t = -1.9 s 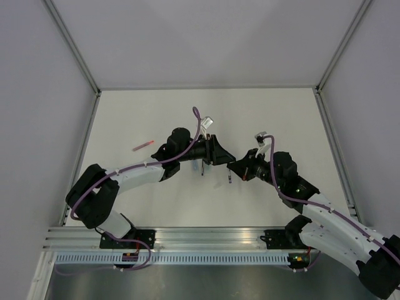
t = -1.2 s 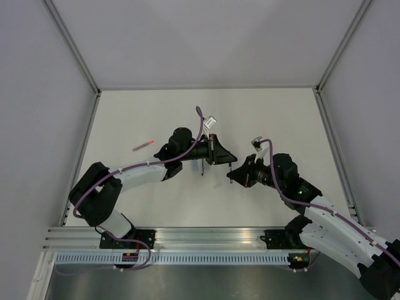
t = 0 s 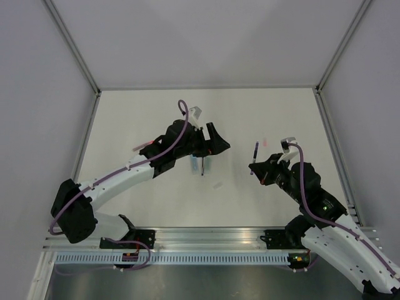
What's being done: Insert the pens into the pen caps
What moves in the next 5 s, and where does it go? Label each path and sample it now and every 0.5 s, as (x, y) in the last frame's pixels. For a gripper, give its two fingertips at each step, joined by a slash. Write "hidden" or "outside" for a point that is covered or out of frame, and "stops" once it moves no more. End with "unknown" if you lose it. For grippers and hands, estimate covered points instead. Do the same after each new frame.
purple pen: (255, 157) (258, 157) (255, 159) (256, 157) (264, 159) (267, 159) (266, 159) (264, 159) (270, 160) (276, 163) (275, 165)
robot's left gripper: (213, 148)/(228, 145) (203, 177)/(218, 182) (206, 179)/(220, 185) (215, 180)/(227, 187) (220, 179)/(232, 185) (226, 183)/(236, 190) (221, 189)/(231, 195) (213, 164)/(226, 165) (207, 166)/(222, 167) (207, 179)/(216, 189) (205, 181)/(212, 191)
robot's right gripper: (251, 164)/(251, 164) (254, 164)/(254, 164) (252, 165)/(252, 165) (252, 163)/(252, 163) (261, 165)/(261, 165) (262, 165)/(262, 165) (261, 165)/(261, 165) (259, 165)/(259, 165) (264, 167)/(264, 167) (270, 169)/(270, 169) (269, 172)/(269, 172)

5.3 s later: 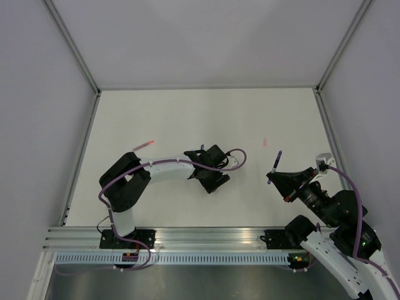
purple pen: (275, 166) (276, 167) (279, 168) (283, 169) (289, 170) (288, 170) (256, 172) (232, 177) (227, 177) (224, 176) (223, 176)
clear pen cap: hidden (216, 186) (216, 186) (216, 186) (216, 186) (216, 187) (209, 182) (215, 158) (218, 155) (220, 153) (220, 152)
robot's left gripper: (207, 180)/(214, 190) (209, 173)/(222, 177) (213, 181)/(223, 176) (212, 186)/(220, 181) (211, 189)/(217, 184) (213, 188)/(214, 187) (207, 181)/(208, 180) (213, 153)/(214, 153) (218, 149)/(219, 149) stops
robot's right gripper: (269, 172)/(269, 172) (269, 172)/(269, 172) (274, 174)/(274, 174) (277, 175)/(277, 175) (283, 175)/(283, 175) (284, 175)/(284, 175) (251, 180)/(251, 180) (229, 184)/(229, 184) (223, 184)/(223, 184) stops

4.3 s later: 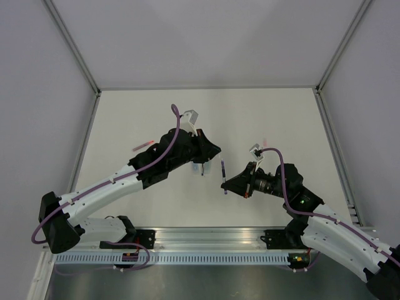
robot's left gripper: (218, 149)/(219, 149) (218, 148)/(219, 148) (218, 148)/(219, 147) (219, 149)/(220, 148) (220, 152)/(221, 152) (219, 146)/(220, 146) (218, 147)/(219, 147) (218, 152)/(219, 152) (220, 156)/(222, 156) (217, 161)/(226, 163) (221, 156)/(229, 158)

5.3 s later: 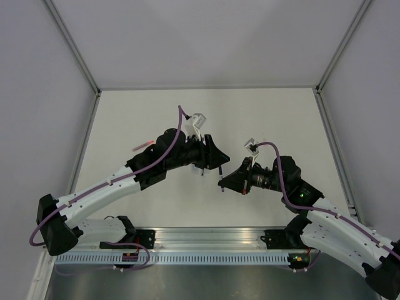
purple pen: (221, 174) (221, 174) (220, 175) (217, 172) (216, 164) (216, 158) (214, 161) (220, 175) (218, 171) (220, 168) (221, 166)
clear pen cap: hidden hidden hidden (215, 153) (212, 146) (211, 141) (209, 144) hidden hidden hidden hidden
robot's left gripper: (220, 156)/(229, 158) (219, 153)/(227, 155) (222, 153)/(222, 153) (221, 152)/(221, 152) (218, 145)/(219, 145) (218, 142)/(218, 142) (216, 144)/(216, 144) (225, 157)/(225, 157) (223, 157)/(224, 157) (224, 152)/(224, 152) (224, 154)/(224, 154)
robot's right gripper: (219, 181)/(219, 181) (219, 182)/(219, 182) (218, 183)/(218, 183) (216, 178)/(216, 178) (214, 170)/(214, 170) (217, 162)/(217, 162) (213, 164)/(213, 164) (219, 164)/(221, 161) (221, 169)/(224, 165) (238, 167)/(244, 164) (241, 167)/(248, 164)

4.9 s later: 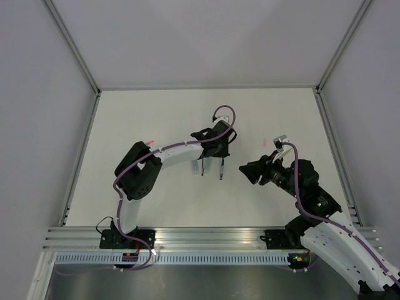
pink highlighter with orange tip: (143, 146) hidden hidden (143, 146) (143, 146) (143, 146) (143, 146) (151, 151) (187, 161) (201, 164) (200, 163)
robot's left gripper: (225, 153)/(225, 153) (217, 153)/(220, 153) (211, 151)/(220, 152) (166, 116)/(179, 117) (132, 138)/(144, 139) (135, 145)/(146, 146) (141, 147)/(145, 147) (150, 153)/(150, 153) (190, 157)/(190, 157) (203, 165)/(203, 165) (201, 165)/(201, 165)
robot's right gripper: (240, 167)/(248, 164) (241, 168)/(249, 165) (241, 168)/(248, 165) (240, 170)/(247, 166) (240, 171)/(247, 167) (239, 171)/(246, 167) (239, 171)/(246, 167) (234, 170)/(241, 166) (219, 155)/(226, 152) (202, 160)/(207, 157) (197, 162)/(198, 161)

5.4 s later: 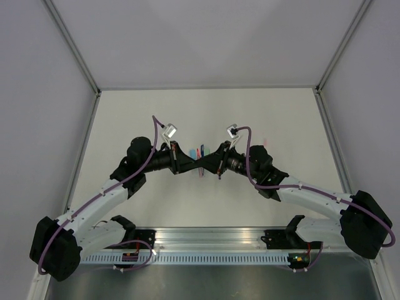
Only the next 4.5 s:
robot's left gripper: (201, 164)/(201, 164) (200, 161)/(200, 161) (201, 162)/(201, 162) (203, 162)/(204, 166) (210, 166)/(210, 167) (208, 166)/(208, 166) (204, 170)/(204, 170) stops
robot's right gripper: (196, 160)/(198, 160) (196, 156)/(197, 155) (196, 155)/(196, 154) (198, 151)/(198, 151) (200, 150)/(200, 150) (214, 154)/(221, 152) (256, 124)/(267, 126) (265, 138)/(274, 139) (262, 141)/(270, 141) (264, 140)/(268, 141)

